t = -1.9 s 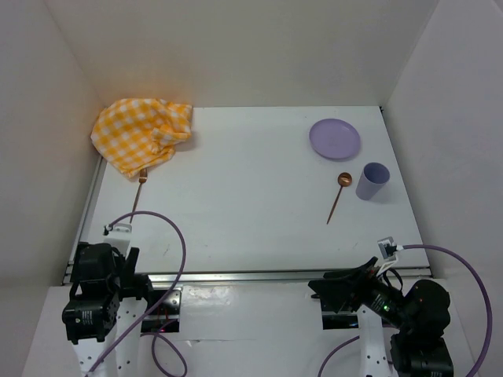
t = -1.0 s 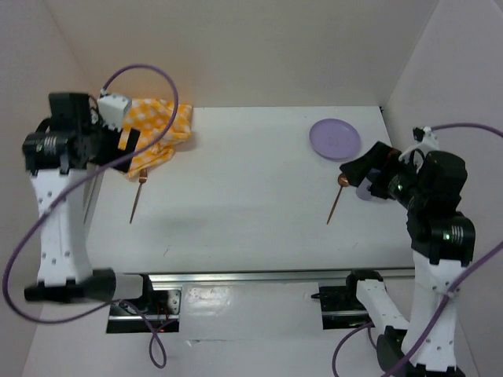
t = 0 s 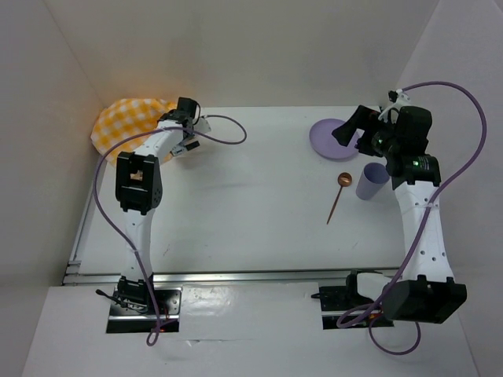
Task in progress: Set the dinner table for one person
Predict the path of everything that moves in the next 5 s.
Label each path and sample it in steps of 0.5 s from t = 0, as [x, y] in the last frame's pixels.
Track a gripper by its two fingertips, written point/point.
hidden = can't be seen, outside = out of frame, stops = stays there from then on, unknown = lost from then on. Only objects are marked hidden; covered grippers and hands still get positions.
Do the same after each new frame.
yellow checkered cloth: [140, 134] [180, 118] [220, 102] [245, 125] [250, 160] [255, 195] [256, 201] [256, 201] [248, 201] [243, 165] [237, 147]
robot's left gripper: [161, 130]/[170, 150] [158, 117]/[158, 117] [177, 40]/[177, 40] [201, 115]/[201, 115] [192, 174]/[192, 174] [196, 160]/[196, 160] [196, 162]/[196, 162] [196, 163]/[196, 163] [194, 158]/[194, 158] [169, 102]/[169, 102] [137, 115]/[137, 115]
robot's right gripper: [334, 132]/[357, 139] [335, 134]/[357, 142] [316, 143]/[337, 148] [299, 164]/[319, 164] [283, 164]/[303, 167] [270, 138]/[290, 141] [265, 134]/[283, 144] [264, 141]/[281, 147] [274, 147]/[274, 147] [303, 82]/[303, 82] [298, 114]/[298, 114]

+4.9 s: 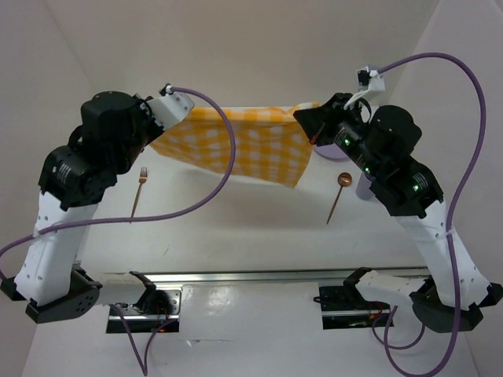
yellow checkered cloth: [237, 143] [238, 164] [238, 185] [242, 188] [245, 182] [244, 182] [245, 187] [246, 193] [246, 196] stops
robot's left gripper: [140, 112]/[140, 112] [142, 128]/[142, 128] [172, 138]/[172, 138] [194, 137]/[194, 137] [183, 114]/[197, 131] [174, 138]/[188, 152] [172, 184]/[185, 194] [168, 201]/[182, 211] [169, 166]/[186, 176] [179, 164]/[194, 174] [176, 158]/[192, 168]
robot's right gripper: [298, 110]/[298, 110] [299, 131]/[299, 131] [289, 130]/[289, 130] [289, 131]/[289, 131] [285, 118]/[301, 124] [293, 153]/[293, 153] [298, 191]/[298, 191] [308, 214]/[308, 214] [304, 212]/[304, 212] [307, 239]/[307, 239] [302, 223]/[309, 225]

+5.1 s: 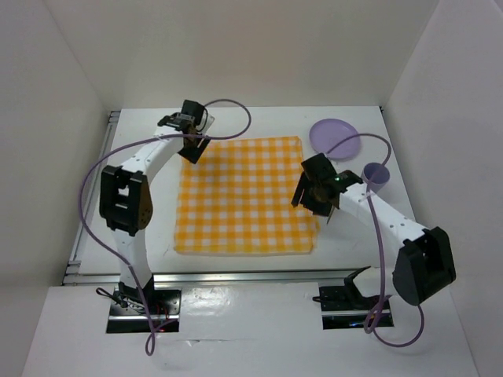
copper fork: hidden [138, 192] [138, 192] [138, 192] [136, 192] [161, 187] [190, 195] [201, 207] stops
robot's left gripper: [172, 149]/[189, 160] [138, 154]/[159, 163] [117, 185]/[137, 190] [126, 187]/[143, 192] [134, 194]/[134, 194] [144, 171]/[144, 171] [200, 208]/[200, 208] [202, 209]/[202, 209] [199, 205]/[199, 205] [197, 206]/[201, 206] [193, 201]/[207, 202]
robot's right gripper: [295, 205]/[313, 212] [305, 129]/[324, 138] [311, 167]/[327, 173] [313, 174]/[328, 180] [314, 173]/[329, 179] [318, 175]/[333, 182] stops

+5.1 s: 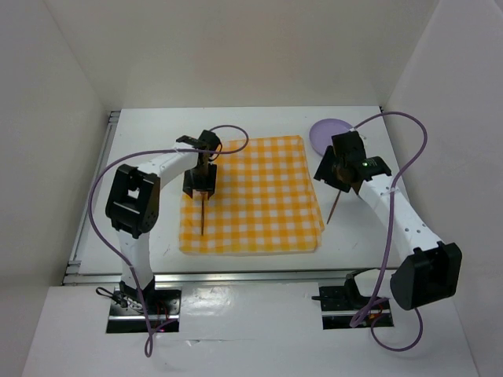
copper spoon: [339, 194] [339, 194] [339, 194] [336, 190] [323, 175] [299, 195] [291, 203] stops
robot's left gripper: [193, 197]/[207, 198] [167, 176]/[182, 178] [156, 179]/[171, 180] [154, 178]/[168, 179] [153, 178]/[167, 178] [148, 178]/[162, 178] [147, 179]/[162, 179] stops
robot's right gripper: [318, 178]/[334, 185] [329, 199]/[343, 204] [329, 201]/[341, 205] [336, 200]/[336, 200] [315, 179]/[315, 179] [293, 208]/[293, 208] [292, 211]/[292, 211] [290, 209]/[290, 209] [282, 205]/[298, 204] [312, 138]/[325, 139] [312, 148]/[323, 148]

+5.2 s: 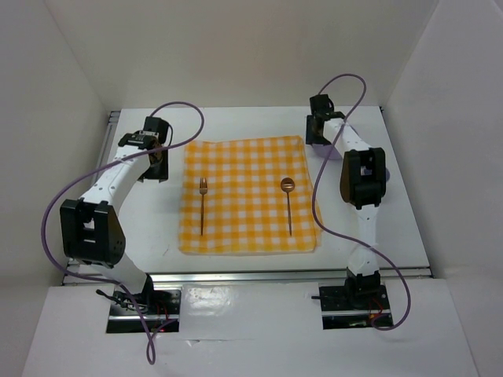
purple plate: [335, 139] [336, 137] [320, 136] [293, 135] [249, 177] [255, 203] [251, 202] stops
robot's left gripper: [144, 180]/[158, 180] [144, 181]/[158, 181] [144, 181]/[159, 181] [145, 181]/[159, 182] [126, 183]/[141, 182] [124, 182]/[139, 180] [124, 182]/[139, 180] [124, 182]/[139, 180] [124, 183]/[139, 181] [125, 183]/[139, 181] [130, 182]/[144, 179]
robot's right gripper: [312, 144]/[323, 144] [315, 149]/[322, 148] [324, 146]/[324, 146] [297, 138]/[297, 138] [224, 211]/[224, 211] [234, 222]/[234, 222] [229, 217]/[229, 217] [227, 219]/[227, 219] [222, 222]/[231, 213] [279, 132]/[298, 136] [370, 158]/[381, 171]

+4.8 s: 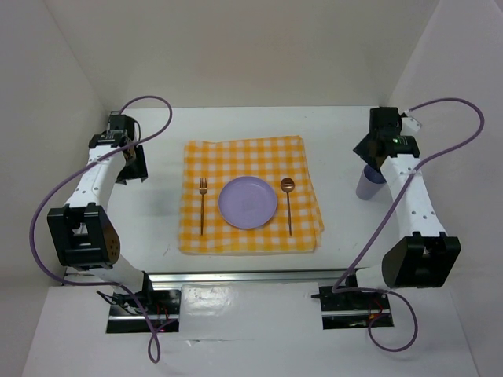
purple cup: [373, 181] [373, 181] [373, 181] [373, 181] [373, 181] [373, 181] [370, 179] [357, 159] [325, 132] [276, 141] [277, 144]
robot's right gripper: [363, 154]/[376, 165] [370, 167]/[376, 178] [367, 181]/[372, 193] [375, 171]/[379, 186] [374, 175]/[378, 190] [374, 177]/[378, 191] [375, 182]/[377, 187] [374, 183]/[374, 183] [323, 119]/[323, 119] [289, 136]/[289, 136] [290, 143]/[290, 143]

